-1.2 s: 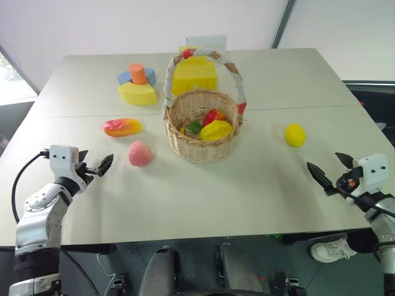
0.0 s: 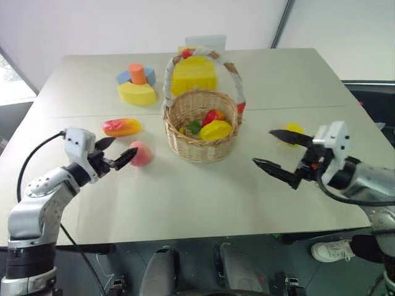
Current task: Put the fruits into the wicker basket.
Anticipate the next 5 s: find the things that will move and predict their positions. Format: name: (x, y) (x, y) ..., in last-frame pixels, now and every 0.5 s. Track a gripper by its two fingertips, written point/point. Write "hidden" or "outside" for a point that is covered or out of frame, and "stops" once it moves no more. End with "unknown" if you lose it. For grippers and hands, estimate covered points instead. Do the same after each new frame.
pink peach: (141, 154) (140, 153) (139, 146) (152, 117) (200, 121) (186, 122) (186, 122) (186, 122) (186, 122) hidden (182, 120)
red-yellow mango: (122, 127) (122, 127) (122, 127) (122, 127) (122, 127) (122, 127) (123, 126) (130, 115) (164, 111) (205, 117) (200, 121)
left gripper: (115, 138)/(138, 147) (137, 139)/(156, 154) (134, 137)/(153, 152) (146, 110)/(169, 122) (185, 114)/(202, 126) (114, 118)/(130, 131) (116, 119)/(129, 134) (124, 111)/(135, 124) (157, 109)/(167, 121) (199, 107)/(211, 124) (199, 110)/(215, 136)
right gripper: (252, 159)/(269, 131) (216, 173)/(228, 139) (211, 174)/(223, 140) (211, 170)/(224, 137) (209, 159)/(223, 126) (203, 156)/(217, 123) (198, 155)/(212, 121) (199, 155)/(214, 121) (202, 152)/(217, 120) (231, 141)/(250, 116) (274, 131)/(297, 118)

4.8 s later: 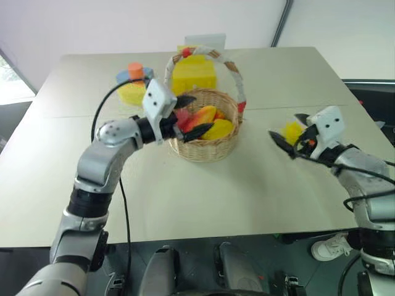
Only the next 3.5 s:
pink peach: (182, 120) (182, 120) (182, 120) (182, 120) (182, 120) (182, 120) (205, 111) (292, 100)
red-yellow mango: (199, 120) (201, 121) (199, 121) (199, 121) (199, 120) (199, 120) (219, 111) (305, 104)
yellow lemon: (295, 135) (295, 135) (293, 123) (201, 109) (210, 125) (216, 131) (227, 127) (296, 119)
wicker basket: (203, 120) (203, 120) (203, 120) (203, 120) (203, 120) (203, 120) (224, 112) (303, 105)
yellow starfruit: (217, 131) (217, 131) (217, 131) (217, 131) (217, 131) (217, 131) (235, 124) (310, 120)
left gripper: (196, 98)/(214, 123) (202, 129)/(217, 155) (184, 128)/(199, 153) (149, 126)/(167, 147) (157, 126)/(176, 146) (165, 124)/(184, 144) (170, 124)/(190, 144) (181, 122)/(200, 142)
right gripper: (268, 131)/(294, 115) (283, 131)/(301, 123) (281, 123)/(300, 118) (189, 115)/(207, 99) (212, 124)/(233, 103) (225, 114)/(246, 102) (254, 101)/(263, 97) (334, 102)/(342, 98)

